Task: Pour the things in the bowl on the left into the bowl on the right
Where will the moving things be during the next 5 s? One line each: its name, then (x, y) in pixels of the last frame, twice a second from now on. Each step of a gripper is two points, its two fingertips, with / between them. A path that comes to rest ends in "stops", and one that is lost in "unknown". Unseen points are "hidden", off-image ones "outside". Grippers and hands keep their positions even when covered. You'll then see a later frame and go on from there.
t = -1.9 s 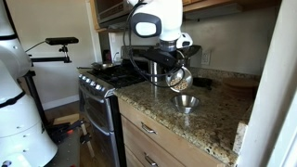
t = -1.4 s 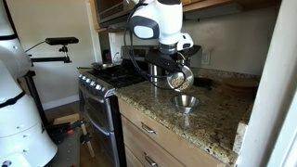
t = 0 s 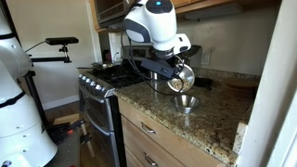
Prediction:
small tan food pieces: (181, 84) (183, 84) (185, 83) (184, 86) (183, 88) (184, 98) (185, 104) stops

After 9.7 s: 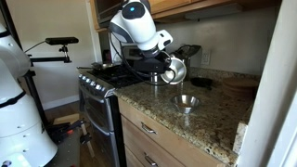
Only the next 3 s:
steel bowl: (173, 71) (166, 79) (163, 82) (159, 82) (155, 84) (154, 86) (154, 87)
gripper: (163, 72)/(162, 72) (157, 79)/(155, 79) (155, 81)/(154, 81) (151, 81)/(150, 81) (147, 82)/(146, 82) (147, 82)/(141, 81) (149, 80)/(137, 79)

